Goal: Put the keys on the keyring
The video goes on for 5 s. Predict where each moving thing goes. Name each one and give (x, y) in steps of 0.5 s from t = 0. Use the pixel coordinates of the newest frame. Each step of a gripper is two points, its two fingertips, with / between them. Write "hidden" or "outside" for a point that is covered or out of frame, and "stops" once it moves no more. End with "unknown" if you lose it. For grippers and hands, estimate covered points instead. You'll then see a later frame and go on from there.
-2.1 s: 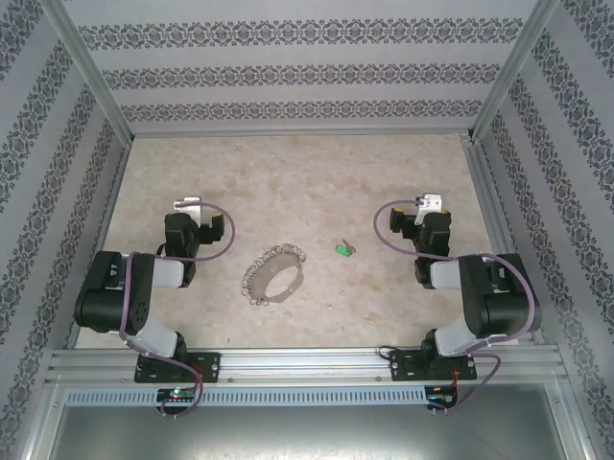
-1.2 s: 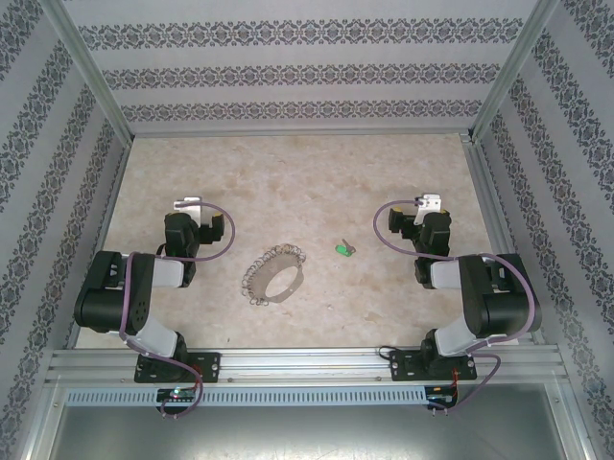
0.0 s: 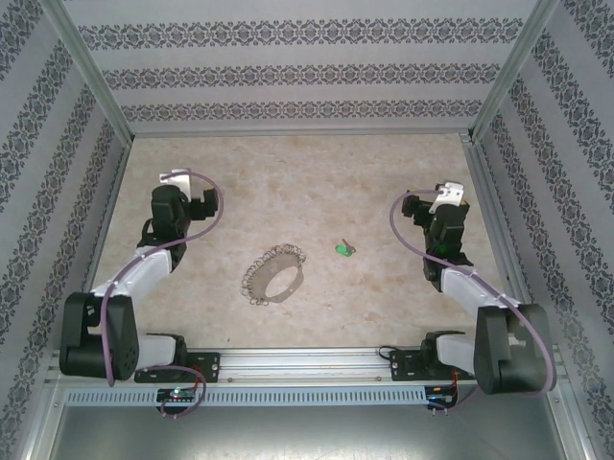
robot's left gripper: (173, 191)/(208, 190) (209, 206)/(239, 203) (253, 232)/(283, 235) (278, 247)/(301, 253) (297, 255)/(310, 259) (299, 257)/(311, 261) (301, 262)/(313, 266) (299, 251)/(311, 255) (295, 262)/(304, 265) stops
robot's right gripper: (416, 191)/(450, 199) (418, 193)/(445, 209) (367, 224)/(398, 231) (358, 233)/(383, 239) (357, 234)/(379, 240) (356, 234)/(380, 241) (355, 234)/(381, 241) (355, 236)/(382, 243) (353, 237)/(378, 243) stops

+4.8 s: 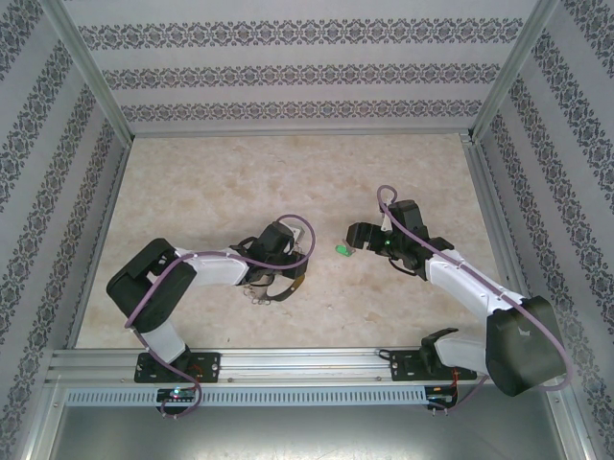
robot's left gripper: (295, 260)/(304, 263) (297, 259)/(306, 261) (298, 259)/(306, 261) (303, 256)/(311, 259) (299, 245)/(309, 248) (295, 257)/(303, 260) (296, 259)/(305, 263) (299, 256)/(308, 260) (300, 257)/(306, 259) (303, 257)/(303, 257) (301, 252)/(301, 252)
robot's right gripper: (351, 234)/(376, 241) (350, 236)/(376, 242) (350, 236)/(375, 242) (349, 236)/(374, 242) (354, 235)/(383, 242) (350, 235)/(373, 240) (350, 236)/(373, 240) (349, 236)/(372, 240) (349, 236)/(372, 240) (349, 236)/(371, 240) (348, 237)/(362, 239)

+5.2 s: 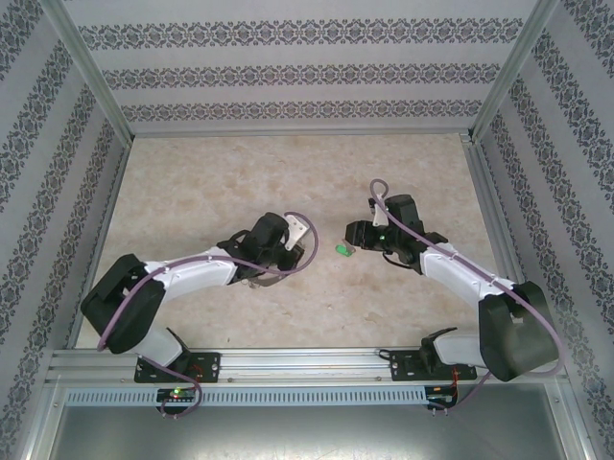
metal plate with keyrings: (273, 261) (287, 251) (297, 250) (297, 251) (300, 250) (293, 253) (298, 251) (304, 250) (304, 251) (305, 242) (307, 239)
robot's left gripper: (300, 250)/(300, 250) (302, 243)/(302, 243) (305, 229)/(305, 229) (306, 230)/(306, 230) (306, 230)/(306, 230) (307, 229)/(307, 229) (305, 227)/(306, 228) (304, 221)/(308, 226) (303, 223)/(307, 228) (302, 226)/(305, 231) (311, 218)/(316, 227)
robot's right gripper: (346, 233)/(356, 235) (327, 225)/(331, 224) (314, 224)/(317, 222) (310, 226)/(312, 225) (311, 226)/(311, 226) (309, 227)/(312, 225) (310, 226)/(310, 226) (311, 226)/(311, 226) (311, 222)/(311, 222) (309, 216)/(309, 216) (308, 214)/(308, 213)

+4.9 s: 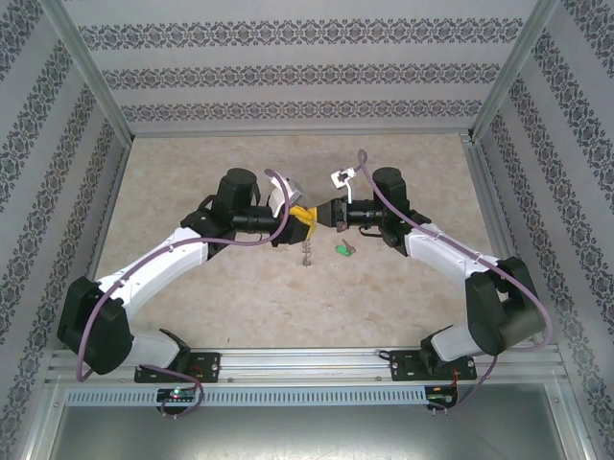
robot's left gripper: (311, 219)/(315, 227) (309, 217)/(314, 226) (305, 216)/(311, 225) (306, 218)/(311, 226) (305, 223)/(309, 229) (306, 225)/(307, 227) (304, 223)/(304, 223) stops
robot's right gripper: (308, 213)/(308, 213) (308, 214)/(308, 214) (307, 214)/(308, 213) (308, 215)/(308, 215) (307, 213)/(308, 212) (307, 211)/(307, 211) (307, 210)/(307, 210) (305, 206)/(310, 205) (322, 208)/(327, 208) (317, 215)/(322, 215) (324, 209)/(327, 207)

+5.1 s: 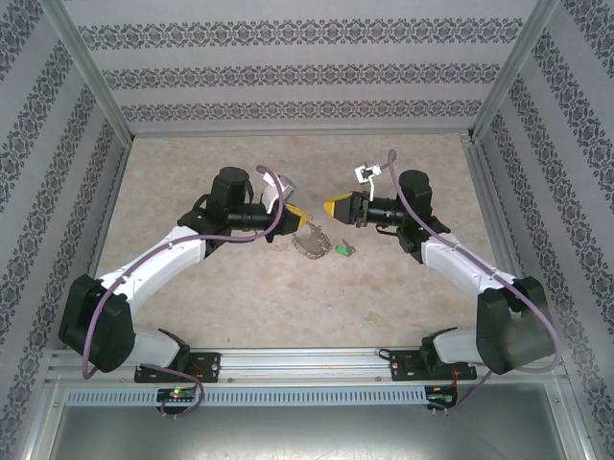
metal plate with keyrings: (311, 239) (311, 233) (314, 234) (313, 234) (311, 232) (311, 230) (315, 227) (312, 222) (314, 217) (310, 216) (308, 214)
robot's left gripper: (306, 218)/(306, 218) (309, 213)/(309, 213) (307, 212)/(307, 212) (309, 211)/(309, 211) (311, 210)/(311, 210) (307, 199)/(313, 208) (293, 185)/(302, 197) (294, 186)/(300, 194) (303, 185)/(306, 192) (307, 190)/(309, 197) (311, 191)/(312, 197)
robot's right gripper: (324, 206)/(327, 204) (319, 211)/(320, 208) (309, 209)/(309, 207) (310, 208)/(311, 205) (314, 208)/(314, 208) (316, 207)/(316, 207) (317, 200)/(317, 200) (318, 192)/(318, 192) (317, 189)/(317, 189) stops

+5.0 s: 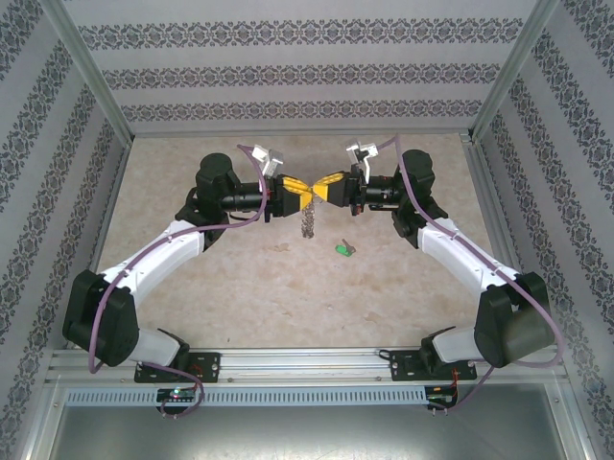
metal plate with keyrings: (308, 214) (310, 215) (309, 218) (307, 219) (307, 227) (307, 225) (307, 221) (311, 205) (311, 202) (313, 199) (315, 195)
robot's left gripper: (310, 191)/(312, 197) (313, 191)/(313, 191) (308, 195)/(308, 195) (307, 196)/(307, 196) (307, 203)/(307, 203) (307, 204)/(307, 204) (306, 192)/(309, 200) (290, 162)/(297, 173) (292, 158)/(299, 167) (284, 164)/(293, 173) (296, 186)/(305, 196)
robot's right gripper: (314, 189)/(314, 188) (314, 187)/(314, 187) (316, 195)/(316, 187) (322, 198)/(323, 192) (316, 196)/(317, 192) (310, 201)/(310, 200) (310, 195)/(310, 195) (317, 181)/(317, 180) (318, 172)/(318, 171) (323, 163)/(323, 163) (315, 175)/(316, 175)

